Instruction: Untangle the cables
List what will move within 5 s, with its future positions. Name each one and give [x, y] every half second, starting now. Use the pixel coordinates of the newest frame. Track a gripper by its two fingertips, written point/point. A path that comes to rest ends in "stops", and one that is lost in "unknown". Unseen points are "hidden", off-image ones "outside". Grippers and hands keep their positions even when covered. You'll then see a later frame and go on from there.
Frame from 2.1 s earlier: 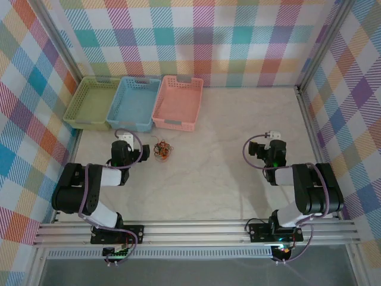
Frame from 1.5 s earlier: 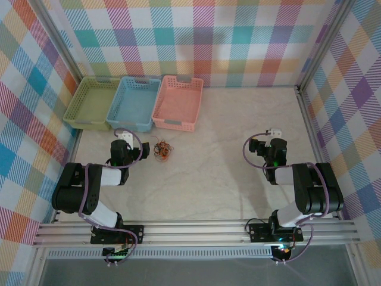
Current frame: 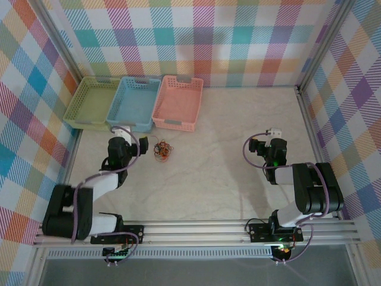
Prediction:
multicoloured cable tangle: [163, 150] [163, 150] [172, 155] [185, 162] [194, 166] stops
orange cable: [163, 150] [163, 150] [172, 156] [185, 163] [194, 166] stops
robot's left gripper: [122, 138]/[143, 137] [134, 130]/[149, 122] [155, 148]/[169, 142] [178, 155]/[186, 152] [187, 158]/[197, 157] [178, 159]/[189, 158] [164, 149]/[175, 147] [112, 111]/[123, 103] [102, 108]/[112, 100] [107, 107]/[117, 98] [110, 111]/[120, 103]
robot's right gripper: [255, 138]/[275, 139] [261, 120]/[281, 125] [244, 134]/[256, 139] [236, 140]/[248, 144] [229, 144]/[241, 148] [211, 144]/[221, 143] [202, 148]/[210, 147] [204, 151]/[213, 150] stops

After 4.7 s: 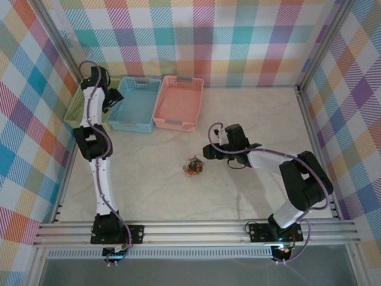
green plastic basket: [94, 103] [95, 104] [111, 110] [130, 110] [141, 110] [145, 110] [147, 110] stops
blue plastic basket: [135, 104] [138, 104] [154, 104] [174, 104] [184, 107] [188, 109] [190, 109] stops
pink plastic basket: [179, 103] [182, 103] [197, 101] [217, 102] [227, 104] [232, 105] stops
robot's left gripper: [109, 109]/[119, 101] [114, 111]/[123, 104] [135, 118]/[139, 115] [154, 118]/[157, 117] [164, 120]/[167, 119] [169, 120]/[177, 119] [163, 116]/[174, 114] [164, 150]/[175, 146] [176, 159]/[185, 156] [177, 163]/[186, 160] [180, 164]/[188, 162]
robot's right gripper: [204, 152]/[213, 151] [204, 152]/[213, 151] [203, 152]/[213, 151] [203, 152]/[213, 151] [203, 153]/[213, 152] [204, 152]/[213, 151] [203, 152]/[212, 150] [201, 152]/[208, 151] [199, 154]/[204, 153] [200, 154]/[200, 154] [201, 144]/[202, 144]

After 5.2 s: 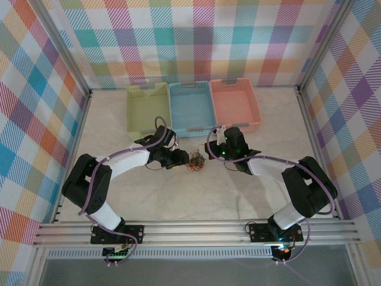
multicoloured cable tangle: [196, 161] [196, 161] [197, 160] [197, 160] [197, 160] [193, 159] [184, 157] [173, 155] [168, 151] [165, 154] [157, 157]
orange cable: [196, 160] [197, 160] [198, 160] [198, 160] [198, 160] [195, 158] [189, 155] [183, 151] [180, 147] [179, 150] [177, 152]
robot's left gripper: [180, 165]/[188, 162] [181, 164]/[188, 162] [188, 163]/[196, 163] [187, 165]/[192, 165] [189, 163]/[189, 163] [184, 160]/[184, 160] [170, 153]/[170, 153] [154, 148]/[154, 148] [140, 146]/[140, 146] [127, 147]/[128, 147] [122, 149]/[122, 148]
robot's right gripper: [205, 145]/[205, 145] [207, 146]/[207, 146] [207, 147]/[207, 147] [207, 147]/[207, 147] [207, 147]/[207, 147] [207, 147]/[208, 147] [215, 144]/[215, 144] [226, 142]/[227, 142] [240, 142]/[240, 142] [256, 146]/[256, 146] [268, 153]/[269, 153]

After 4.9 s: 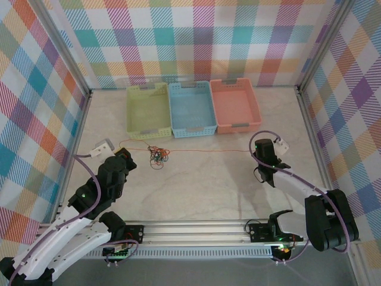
multicoloured cable tangle: [158, 156] [155, 162] [141, 168] [154, 168] [169, 168] [170, 169] [169, 169] [169, 169] [173, 160] [182, 160] [197, 167]
orange cable: [178, 151] [173, 158] [161, 161] [164, 157] [170, 155] [170, 157] [168, 159] [166, 160] [171, 155] [190, 156] [215, 160]
robot's left gripper: [123, 148]/[123, 148] [122, 149]/[122, 148] [133, 147]/[133, 147] [147, 146]/[147, 146] [162, 147]/[163, 147] [150, 164]/[150, 164] [147, 170]/[147, 170] [148, 171]/[148, 171] [143, 170]/[144, 170] [127, 170]/[127, 169] [113, 170]/[113, 170]
robot's right gripper: [266, 152]/[267, 152] [273, 156]/[273, 157] [251, 140]/[260, 144] [193, 155]/[198, 150] [187, 157]/[192, 150] [179, 153]/[182, 146] [165, 153]/[172, 150] [168, 155]/[174, 153] [185, 144]/[185, 144] [232, 133]/[232, 133] [257, 138]/[257, 138]

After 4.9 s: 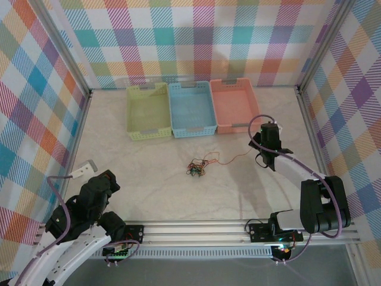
multicoloured cable tangle: [197, 167] [197, 167] [197, 167] [194, 169] [172, 169] [179, 162] [192, 158] [192, 158] [183, 166] [172, 172] [152, 171]
orange cable: [215, 160] [215, 161] [215, 161] [214, 164] [205, 161] [215, 158] [225, 159] [225, 159] [219, 162] [213, 164] [209, 161]
robot's left gripper: [109, 171]/[109, 171] [155, 166]/[167, 164] [187, 159]/[204, 160] [190, 167]/[200, 168] [173, 166]/[178, 166] [137, 162]/[142, 161] [163, 159]/[179, 158] [182, 152]/[200, 151] [185, 158]/[198, 158] [167, 166]/[172, 166] [143, 163]/[144, 163]
robot's right gripper: [258, 138]/[259, 138] [250, 136]/[250, 136] [247, 138]/[248, 138] [247, 138]/[248, 138] [254, 140]/[255, 140] [269, 144]/[269, 145] [266, 144]/[266, 144] [263, 144]/[263, 144] [262, 143]/[263, 143] [263, 143]/[263, 144] [267, 145]/[268, 145]

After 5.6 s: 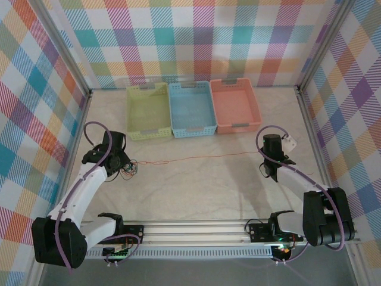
multicoloured cable tangle: [128, 169] [119, 171] [115, 171] [117, 169] [123, 166] [125, 167] [125, 167] [124, 168] [118, 170] [124, 170] [129, 169]
orange cable: [203, 158] [201, 163] [201, 166] [199, 167] [196, 166] [196, 166] [196, 166] [198, 166] [221, 158] [225, 144] [224, 135]
robot's left gripper: [116, 162]/[117, 162] [103, 166]/[104, 165] [99, 166]/[100, 166] [108, 163]/[108, 162] [114, 160]/[114, 160] [115, 161]/[116, 161] [116, 162]/[116, 161] [115, 162]/[116, 161] [107, 165]/[107, 164] [112, 166]/[113, 165] [121, 162]/[121, 162]
robot's right gripper: [274, 148]/[275, 149] [277, 151]/[277, 151] [279, 152]/[279, 152] [272, 149]/[273, 151] [251, 136]/[260, 140] [186, 151]/[192, 144] [180, 159]/[184, 151] [183, 155]/[183, 155] [237, 134]/[237, 134] [232, 130]/[232, 130] [229, 100]/[230, 100]

